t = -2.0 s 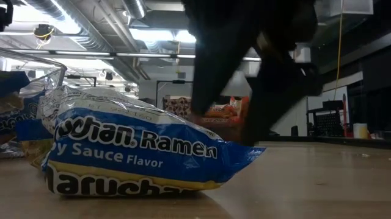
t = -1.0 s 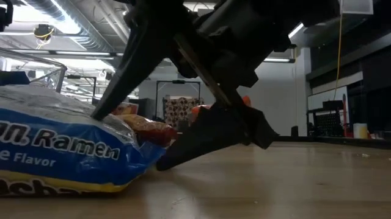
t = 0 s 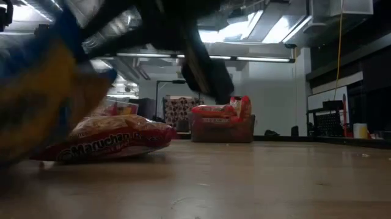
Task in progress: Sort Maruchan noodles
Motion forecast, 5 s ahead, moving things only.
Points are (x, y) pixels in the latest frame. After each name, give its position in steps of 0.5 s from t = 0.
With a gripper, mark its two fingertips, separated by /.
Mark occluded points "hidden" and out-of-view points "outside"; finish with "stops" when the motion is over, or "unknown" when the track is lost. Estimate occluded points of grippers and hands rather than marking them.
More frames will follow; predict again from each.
blue soy sauce ramen packet: (21, 100) (67, 148) (67, 148) (76, 151) (94, 154) (116, 148) stops
red ramen packet: (104, 138) (122, 136) (122, 136) (122, 136) (123, 136) (127, 136) stops
robot's right gripper: (61, 63)/(61, 63) outside outside outside/(15, 47) (37, 197)/(101, 148) (77, 51)/(124, 60) (226, 40)/(260, 61) outside/(262, 2) outside (289, 14)/(306, 40) (221, 84)/(241, 124)

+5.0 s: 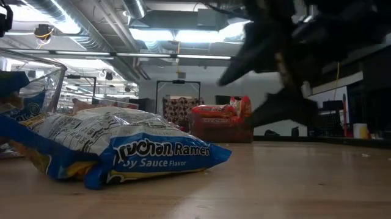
blue soy sauce ramen packet: (116, 148) (115, 148) (116, 145) (108, 108) (79, 30) (47, 15) (20, 9) (13, 45) (8, 72) stops
robot's left gripper: outside outside outside outside outside outside outside outside outside outside (30, 61)/(30, 61)
robot's right gripper: (221, 84)/(241, 124) (142, 123)/(178, 152) (152, 147)/(174, 162) (148, 131)/(151, 133) (122, 31)/(123, 32) outside (32, 1)/(32, 1) (27, 13)/(39, 32) outside outside outside

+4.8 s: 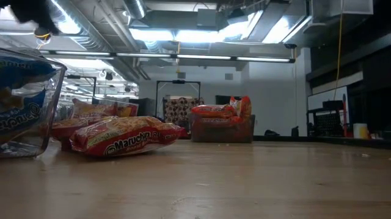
red ramen packet: (127, 136) (127, 136) (127, 136) (127, 136) (127, 136) (125, 136) (128, 133) (111, 77) (86, 54) (73, 64) (76, 96)
clear plastic bin: (15, 104) (8, 104) stops
robot's left gripper: (60, 35)/(60, 35) outside outside outside outside outside outside outside outside outside outside
robot's right gripper: outside outside outside (167, 60)/(179, 67) (153, 117)/(160, 107) (158, 152)/(162, 135) (164, 151)/(164, 150) (160, 76)/(160, 76) (127, 40)/(127, 40) (98, 72)/(98, 72) (104, 98)/(109, 99)

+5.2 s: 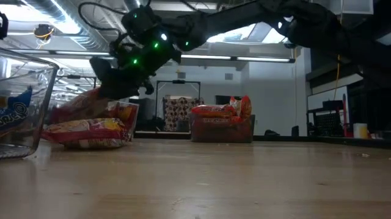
red ramen packet: (87, 133) (87, 133) (87, 133) (87, 133) (93, 134) (104, 123) (97, 87) (80, 61) (70, 75) (67, 98) (66, 102)
robot's right gripper: (98, 96)/(108, 98) (119, 56)/(128, 61) (85, 91)/(90, 88) (86, 125)/(92, 110) (100, 144)/(107, 124) (109, 128)/(109, 126) (115, 60)/(115, 60) (103, 30)/(103, 30) (83, 69)/(83, 69) (88, 91)/(88, 90) (95, 60)/(101, 54)

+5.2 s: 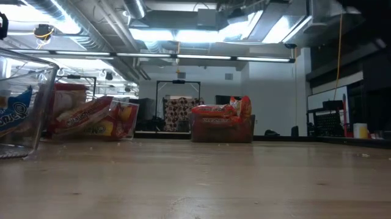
robot's left gripper: outside outside outside outside outside outside (20, 11)/(20, 10) outside outside outside outside
robot's right gripper: (113, 2)/(121, 2) outside outside (309, 1)/(307, 17) (317, 10)/(311, 27) (310, 45)/(307, 58) (310, 58)/(307, 69) (310, 35)/(306, 48) (313, 50)/(308, 62) (312, 54)/(307, 64) (312, 54)/(307, 64)

